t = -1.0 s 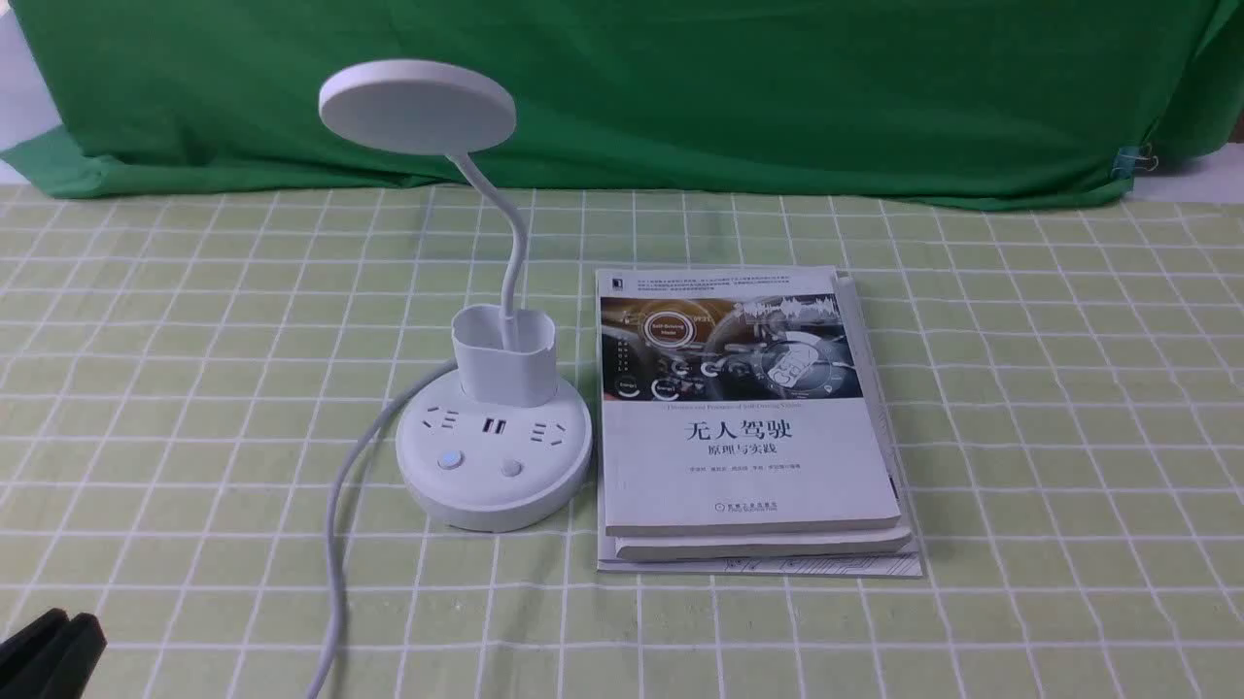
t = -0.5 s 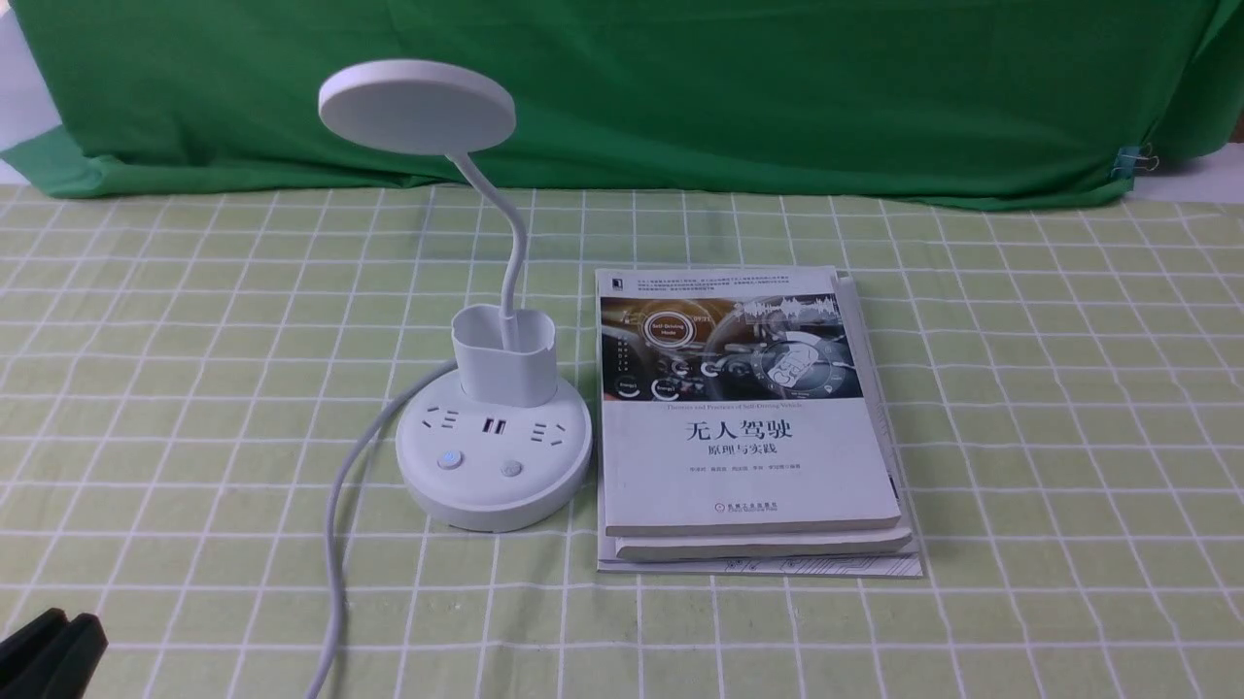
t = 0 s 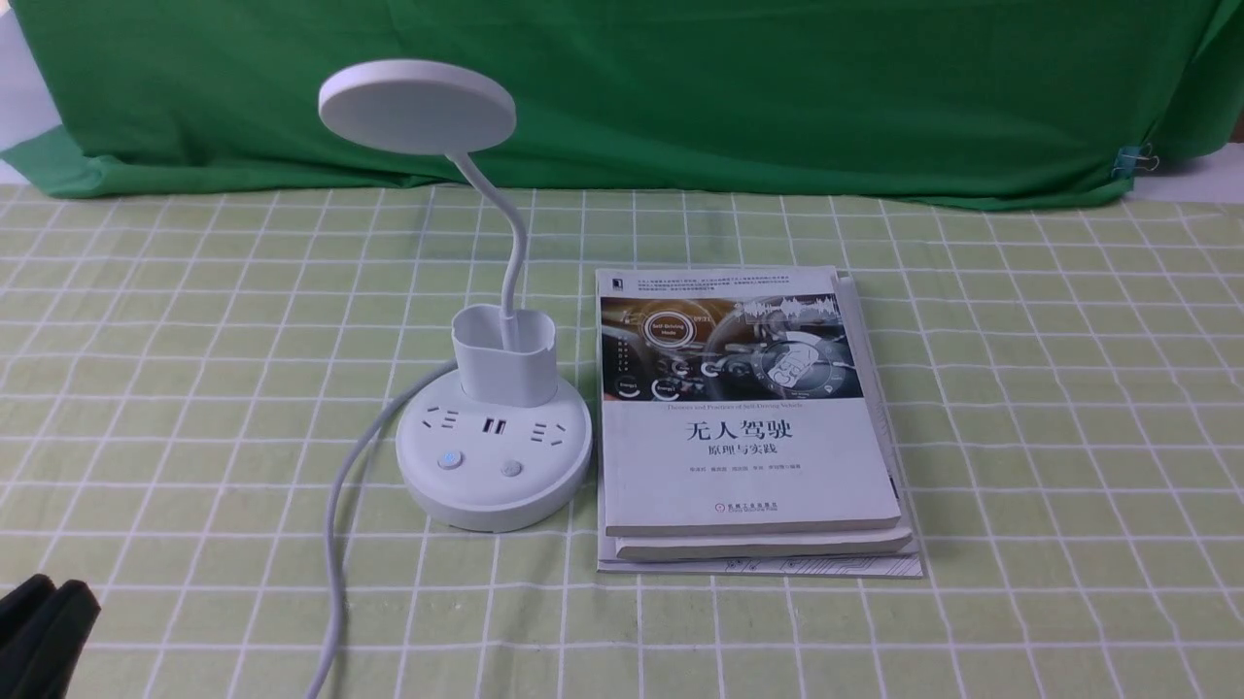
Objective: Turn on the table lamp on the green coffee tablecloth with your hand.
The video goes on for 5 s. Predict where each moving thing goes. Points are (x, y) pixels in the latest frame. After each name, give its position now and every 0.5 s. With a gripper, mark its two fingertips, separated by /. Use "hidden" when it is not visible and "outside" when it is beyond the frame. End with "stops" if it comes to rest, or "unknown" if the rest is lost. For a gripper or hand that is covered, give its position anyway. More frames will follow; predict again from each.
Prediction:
robot's left gripper: (61, 588)/(83, 592) outside/(6, 511) outside (198, 351)/(224, 350) (310, 443)/(317, 444) (385, 399)/(388, 400) (476, 448)/(478, 449) (492, 446)/(494, 447) (484, 454)/(486, 455) (346, 538)/(348, 539) (157, 467)/(161, 469)

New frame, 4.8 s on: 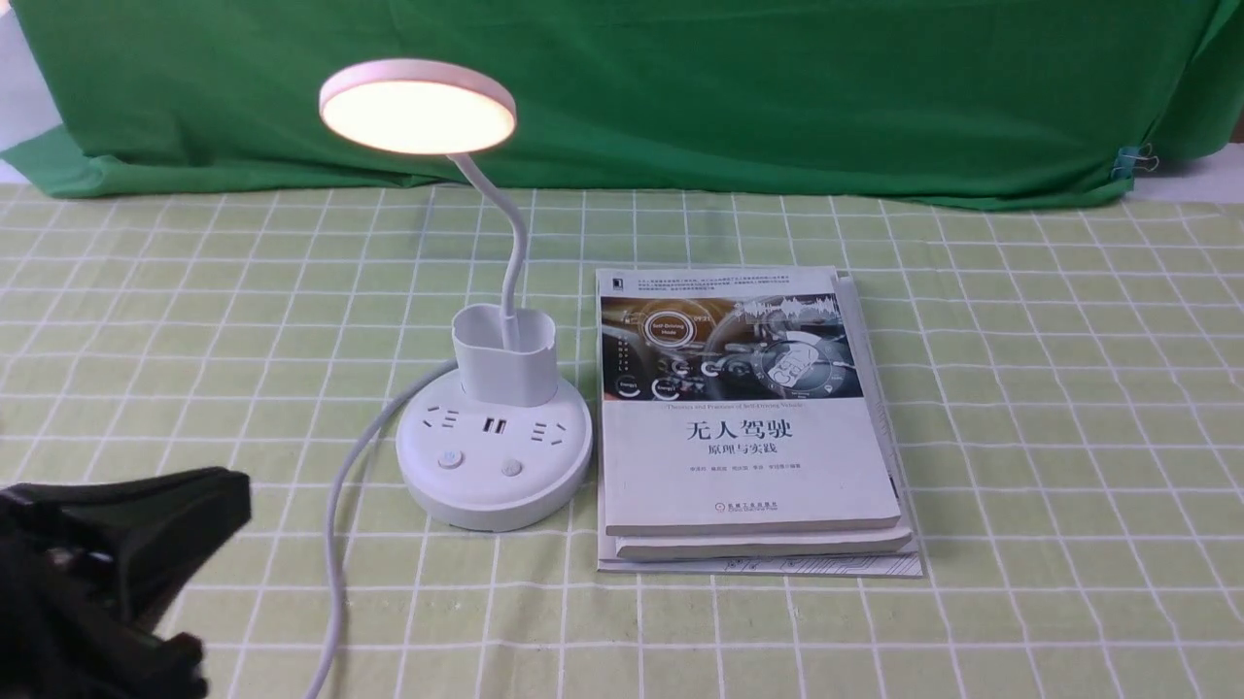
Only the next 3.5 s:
robot's left gripper: (241, 489)/(245, 491) (128, 464)/(133, 466) (136, 470)/(141, 472) (35, 509)/(39, 510) (90, 610)/(94, 611) stops

